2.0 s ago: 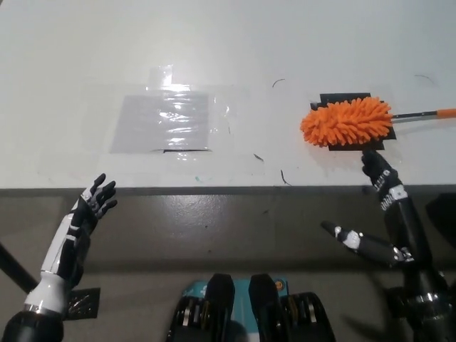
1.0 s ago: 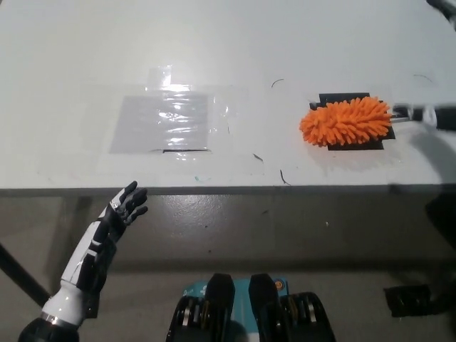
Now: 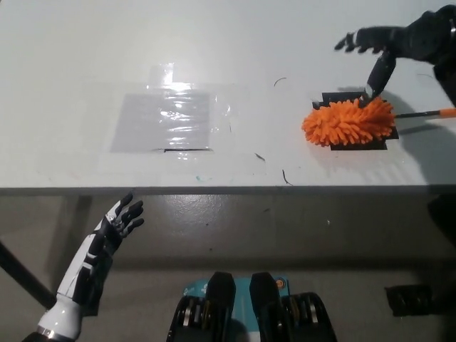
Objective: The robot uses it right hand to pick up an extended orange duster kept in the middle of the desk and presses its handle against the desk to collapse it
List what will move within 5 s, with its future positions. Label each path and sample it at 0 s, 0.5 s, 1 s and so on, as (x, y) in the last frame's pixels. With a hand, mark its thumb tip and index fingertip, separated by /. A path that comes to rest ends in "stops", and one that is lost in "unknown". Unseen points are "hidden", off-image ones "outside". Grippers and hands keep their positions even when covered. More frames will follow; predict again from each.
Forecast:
orange duster with telescopic handle: (365, 121) (365, 121) (365, 121) (365, 121) (361, 121) (366, 105) (399, 37) hidden (372, 4) (356, 8) (353, 22)
left hand: (105, 217)/(131, 194) (105, 221)/(130, 197) (105, 222)/(130, 198) (105, 223)/(131, 199) (106, 223)/(132, 199) (106, 224)/(132, 200) (105, 224)/(131, 200) (105, 225)/(131, 200) (104, 227)/(130, 203) stops
right hand: (361, 105)/(336, 48) (350, 133)/(324, 83) (353, 146)/(328, 98) (357, 152)/(336, 103) (355, 143)/(340, 97) (358, 122)/(350, 80) (380, 43)/(378, 27) outside outside outside (331, 1)/(349, 0)

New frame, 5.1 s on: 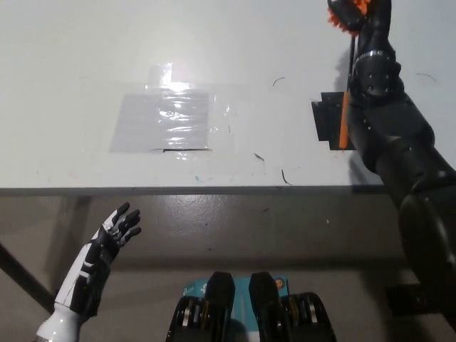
orange duster with telescopic handle: (352, 25) (363, 9) (373, 53) (360, 66) (345, 64) (341, 61) (345, 15) (330, 23) (319, 73) (318, 101) (318, 101)
left hand: (103, 227)/(128, 203) (100, 227)/(126, 202) (98, 237)/(124, 213) (94, 243)/(120, 219) (88, 248)/(113, 223) (85, 247)/(110, 222) (84, 245)/(109, 220) (83, 243)/(109, 218) stops
right hand: (331, 1)/(349, 0) (349, 0)/(363, 0) (352, 44)/(353, 27) (333, 67)/(339, 46) (320, 69)/(324, 53) (319, 67)/(327, 47) (322, 20)/(332, 9) (321, 46)/(327, 17) (324, 98)/(322, 55) (320, 100)/(321, 53) (309, 33)/(324, 0)

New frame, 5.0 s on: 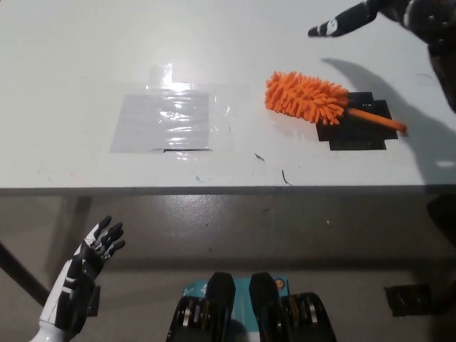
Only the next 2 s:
left hand: (84, 242)/(110, 217) (88, 231)/(113, 206) (91, 212)/(116, 188) (92, 200)/(116, 176) (92, 192)/(116, 167)
right hand: (309, 33)/(324, 0) (333, 47)/(349, 0) (330, 159)/(341, 73) (312, 238)/(336, 148) (309, 237)/(346, 152)

